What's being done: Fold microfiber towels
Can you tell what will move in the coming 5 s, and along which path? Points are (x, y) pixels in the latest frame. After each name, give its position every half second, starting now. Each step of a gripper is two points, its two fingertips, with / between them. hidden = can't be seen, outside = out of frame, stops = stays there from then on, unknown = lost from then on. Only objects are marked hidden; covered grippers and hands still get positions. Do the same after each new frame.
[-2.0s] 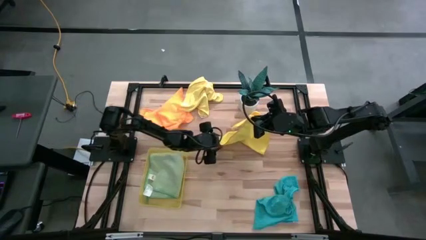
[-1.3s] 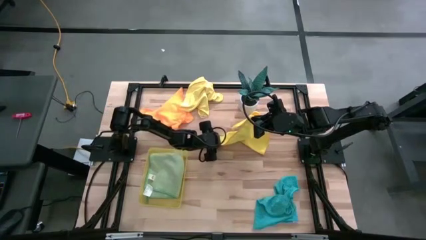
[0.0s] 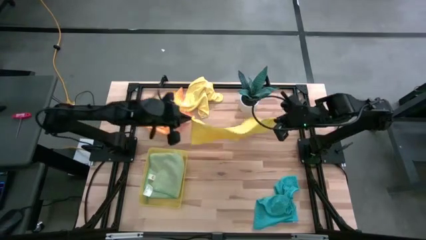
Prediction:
yellow microfiber towel: (230, 131) (235, 129) (282, 135) (270, 134) (268, 133) (268, 133) (267, 134) (266, 135) (259, 130) (248, 121) (237, 112)
robot's left gripper: (192, 118)/(192, 118) (188, 107)/(188, 107) (199, 112)/(199, 112) (231, 135)/(231, 141) (251, 145)/(253, 155) (254, 143)/(256, 152) (255, 144)/(255, 152) (254, 150)/(254, 150) (243, 147)/(243, 147) (220, 116)/(220, 116) (198, 94)/(198, 94)
robot's right gripper: (275, 120)/(275, 120) (284, 120)/(284, 120) (286, 113)/(286, 113) (283, 113)/(283, 113) (283, 113)/(283, 113) (280, 113)/(280, 113) (274, 113)/(274, 113) (273, 113)/(273, 113) (274, 113)/(274, 113) (275, 116)/(275, 116) (283, 103)/(283, 103)

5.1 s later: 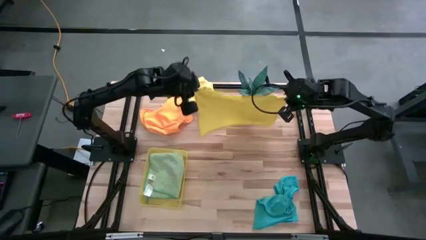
yellow microfiber towel: (235, 110) (236, 108) (238, 107) (236, 123) (234, 140) (234, 145) (234, 147) (234, 147) (234, 146) stops
robot's left gripper: (197, 90)/(197, 90) (199, 97)/(199, 97) (197, 97)/(197, 97) (195, 141)/(195, 141) (193, 159)/(193, 159) (192, 169)/(192, 169) (196, 148)/(196, 148) (196, 142)/(196, 142) (196, 136)/(196, 136) (195, 132)/(195, 133) (193, 129)/(195, 132)
robot's right gripper: (285, 100)/(285, 100) (285, 99)/(285, 99) (285, 103)/(285, 103) (279, 136)/(279, 136) (277, 156)/(277, 156) (280, 168)/(280, 168) (278, 147)/(278, 147) (276, 138)/(276, 138) (276, 134)/(276, 134) (275, 135)/(275, 135) (276, 132)/(281, 131)

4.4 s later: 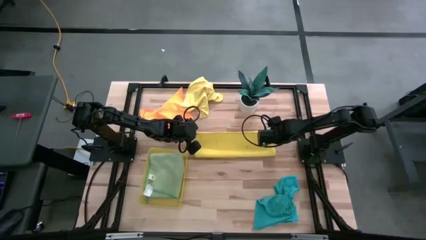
yellow microfiber towel: (234, 145) (236, 143) (238, 142) (239, 141) (240, 141) (242, 141) (250, 138) (256, 137) (252, 137) stops
robot's left gripper: (195, 133)/(195, 134) (193, 129)/(195, 132) (194, 124)/(196, 127) (204, 139)/(204, 143) (204, 145)/(203, 149) (200, 143)/(199, 148) (195, 137)/(194, 142) (200, 145)/(200, 149) stops
robot's right gripper: (275, 135)/(275, 135) (276, 132)/(279, 132) (277, 136)/(286, 133) (276, 143)/(284, 142) (272, 145)/(279, 146) (275, 142)/(275, 142) (286, 127)/(286, 127) (278, 128)/(278, 128) (251, 131)/(251, 131) (240, 136)/(240, 136) (229, 134)/(235, 133)

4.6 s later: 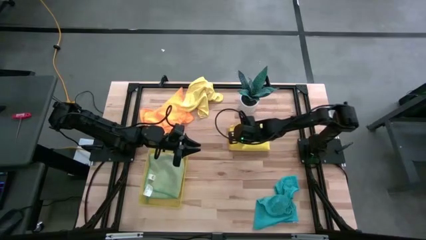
yellow microfiber towel: (249, 137) (249, 137) (249, 137) (249, 137) (249, 137) (251, 137) (243, 134) (230, 146) (220, 154) (215, 156) (214, 156)
robot's left gripper: (201, 146)/(201, 150) (201, 146)/(201, 150) (201, 146)/(201, 150) (202, 144)/(201, 148) (202, 144)/(201, 148) (202, 142)/(202, 146) (202, 125)/(202, 130) (209, 122)/(209, 133) (215, 138)/(212, 150) (216, 148)/(212, 159) (215, 149)/(211, 160)
robot's right gripper: (239, 136)/(239, 136) (229, 131)/(236, 130) (264, 132)/(273, 130) (262, 141)/(271, 142) (262, 142)/(268, 144) (265, 142)/(266, 142) (251, 131)/(251, 131) (238, 142)/(238, 142) (224, 151)/(224, 151) (221, 151)/(221, 151) (220, 151)/(220, 151)

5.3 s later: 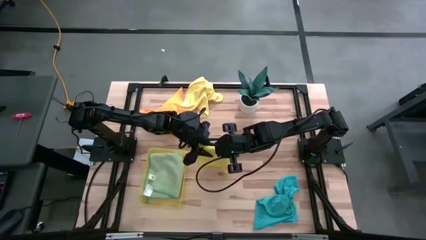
yellow microfiber towel: (214, 156) (210, 155) (186, 149) (169, 173) (161, 189) (161, 189) (162, 184) (164, 180) (165, 178) stops
robot's left gripper: (214, 151)/(212, 156) (206, 153)/(206, 153) (183, 146)/(183, 146) (157, 166)/(157, 166) (158, 190)/(158, 190) (161, 180)/(161, 180) (164, 170)/(164, 170) (165, 164)/(165, 165) (164, 157)/(164, 164) (169, 154)/(170, 159) (169, 165)/(169, 165)
robot's right gripper: (220, 151)/(220, 151) (224, 146)/(224, 142) (246, 122)/(248, 113) (250, 121)/(253, 113) (248, 124)/(251, 116) stops

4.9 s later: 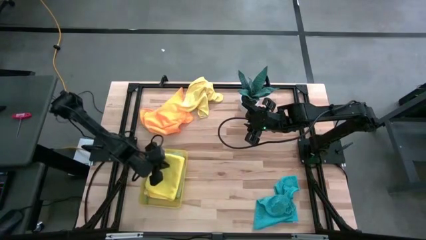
teal microfiber towel: (278, 205) (278, 205) (278, 205) (278, 205) (278, 205) (278, 205) (271, 188) (242, 165) (235, 161) stops
robot's left gripper: (169, 166)/(169, 167) (170, 166)/(170, 166) (178, 125)/(178, 125) (183, 123)/(183, 123) stops
robot's right gripper: (245, 124)/(249, 117) (245, 124)/(248, 116) (245, 124)/(248, 116) (247, 142)/(250, 135) (266, 210)/(267, 201) (270, 217)/(270, 216) (260, 189)/(260, 189) (221, 145)/(221, 145) (233, 141)/(233, 141) (261, 173)/(261, 173) (264, 176)/(264, 169)

